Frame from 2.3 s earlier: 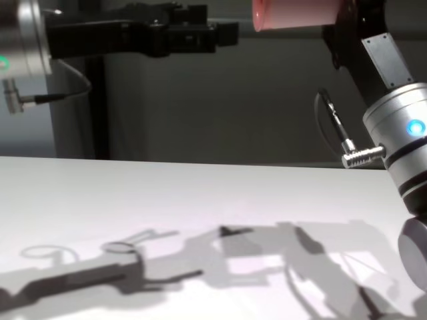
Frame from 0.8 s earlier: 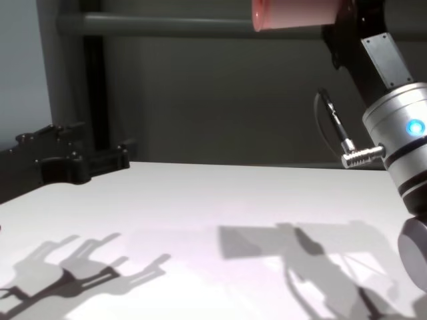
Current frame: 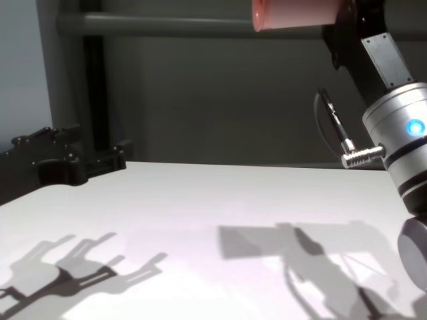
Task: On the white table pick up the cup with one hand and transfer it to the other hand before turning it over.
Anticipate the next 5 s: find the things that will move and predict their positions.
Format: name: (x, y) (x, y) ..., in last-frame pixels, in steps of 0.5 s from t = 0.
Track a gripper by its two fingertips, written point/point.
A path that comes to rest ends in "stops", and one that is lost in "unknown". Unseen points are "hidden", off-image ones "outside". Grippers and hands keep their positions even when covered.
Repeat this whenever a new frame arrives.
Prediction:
pink cup: (300, 3) (308, 3) (330, 5) (329, 24) (317, 59) (295, 109) (284, 152) (269, 196) (250, 204) (252, 218) (254, 227)
robot's right gripper: outside outside outside outside (310, 8)/(345, 28) (279, 70)/(318, 77) (261, 122)/(301, 120) (242, 160)/(280, 154) (227, 176)/(264, 167) (226, 190)/(263, 180) (228, 200)/(265, 190)

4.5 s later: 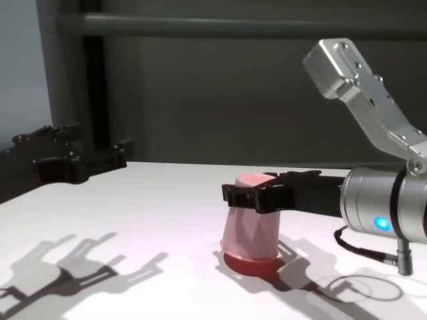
pink cup: (252, 218) (254, 227) (256, 230) stops
robot's right gripper: (226, 190)/(263, 180) (228, 200)/(265, 190) (227, 203)/(267, 192) (224, 204)/(271, 191) (221, 198)/(269, 185) (215, 167)/(264, 156) (237, 135)/(287, 126) (289, 140)/(340, 130) (332, 168)/(383, 158) (344, 179)/(396, 171) (343, 180)/(394, 173)

